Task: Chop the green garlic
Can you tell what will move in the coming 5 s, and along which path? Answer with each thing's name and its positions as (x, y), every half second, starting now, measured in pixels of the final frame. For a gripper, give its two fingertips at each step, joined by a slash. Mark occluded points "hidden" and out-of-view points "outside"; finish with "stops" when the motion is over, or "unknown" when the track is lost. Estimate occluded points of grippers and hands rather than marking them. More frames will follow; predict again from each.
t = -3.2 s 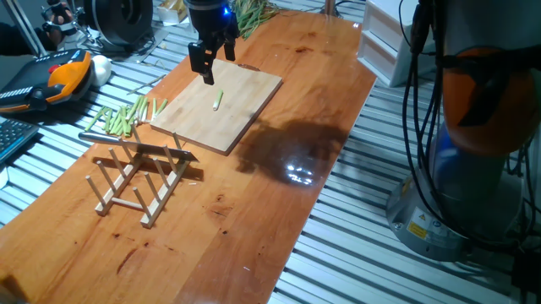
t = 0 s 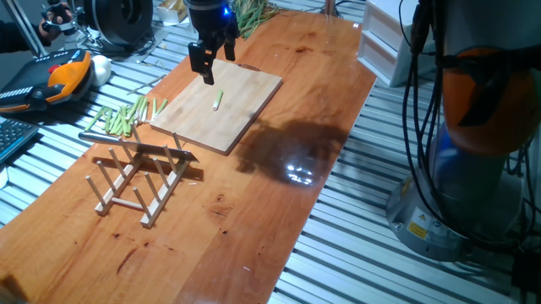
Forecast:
gripper: (209, 81)/(230, 60) (214, 81)/(227, 65) (219, 79)/(224, 70) (222, 75)/(222, 74) (222, 75)/(222, 75) (222, 75)/(222, 75) (209, 76)/(210, 74) (191, 94)/(193, 91) (182, 113)/(182, 113) (176, 118)/(176, 118) (175, 118)/(175, 118)

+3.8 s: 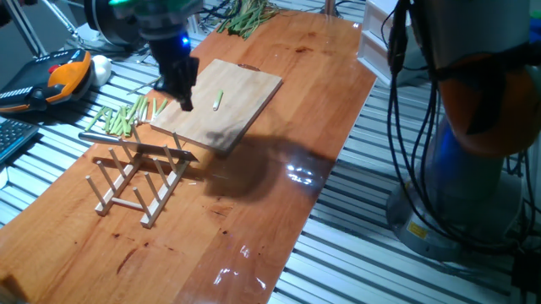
gripper: (187, 108)/(188, 106) (176, 118)/(176, 118) (176, 118)/(176, 118) (158, 117)/(159, 117) (138, 125)/(143, 117) (132, 132)/(138, 123) (134, 140)/(140, 131) (139, 146)/(144, 136) (142, 147)/(147, 138) (145, 144)/(146, 142) (143, 137)/(143, 136)

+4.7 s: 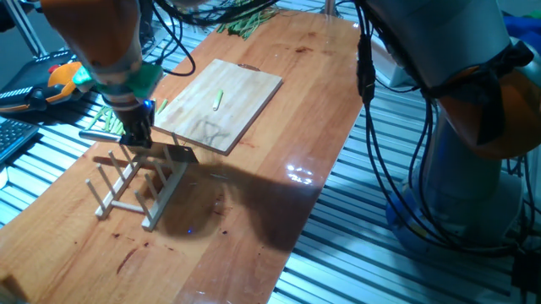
steel cleaver: (143, 147) (139, 137) (138, 127) (143, 112) (149, 106) (152, 106) (152, 106) (158, 97) (168, 87) (178, 78) (186, 70)
gripper: (145, 143)/(146, 141) (141, 133)/(141, 132) (139, 120)/(139, 119) (146, 103)/(146, 102) (152, 98)/(152, 97) (152, 99)/(153, 98) (153, 98)/(153, 98) (156, 93)/(157, 93) (169, 79)/(170, 78) (183, 67)/(183, 67) (188, 63)/(188, 63)

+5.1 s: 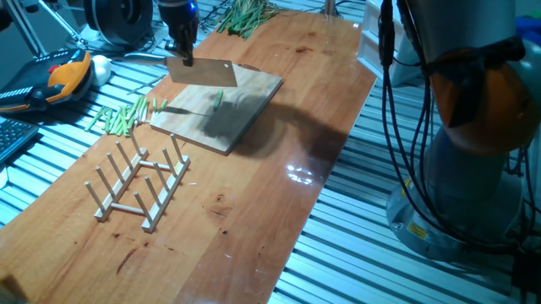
steel cleaver: (186, 70) (189, 59) (198, 73) (203, 77) (206, 79) (207, 79) (210, 84) (211, 89) (211, 91) (209, 94) (208, 90)
gripper: (188, 63)/(188, 63) (190, 53)/(190, 53) (200, 69)/(200, 68) (206, 73)/(207, 73) (207, 73)/(207, 73) (207, 73)/(207, 73) (210, 79)/(210, 79) (213, 84)/(213, 84) (213, 87)/(213, 86) (213, 92)/(213, 91) (213, 96)/(213, 95)

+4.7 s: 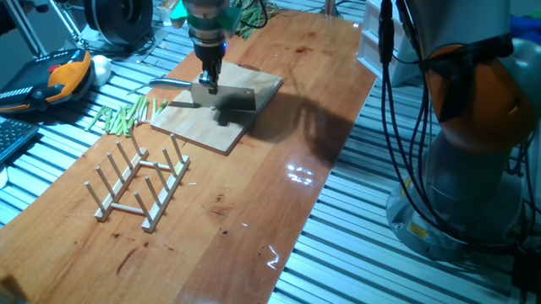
steel cleaver: (209, 95) (208, 86) (206, 78) (205, 83) (203, 89) (203, 93) (200, 95) (203, 95) (204, 90) (200, 89) (198, 91)
gripper: (213, 92)/(213, 92) (213, 95)/(213, 95) (209, 79)/(210, 78) (209, 79)/(209, 78) (207, 86)/(207, 86) (207, 90)/(207, 90) (205, 94)/(205, 94) (202, 96)/(203, 95) (212, 97)/(212, 97) (203, 85)/(203, 84) (201, 92)/(201, 91)

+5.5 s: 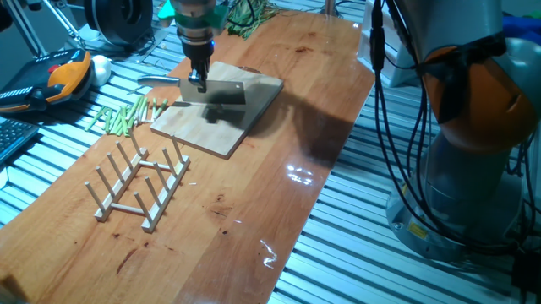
steel cleaver: (198, 89) (200, 92) (199, 92) (198, 92) (198, 90) (198, 87) (200, 89) (210, 92) (200, 89) (196, 86) (194, 84)
gripper: (201, 90)/(201, 89) (203, 94)/(203, 93) (212, 97)/(212, 97) (201, 95)/(202, 95) (198, 85)/(198, 84) (199, 89)/(200, 88) (201, 92)/(201, 92) (214, 95)/(215, 95) (204, 94)/(204, 93) (196, 88)/(196, 87) (196, 84)/(196, 83)

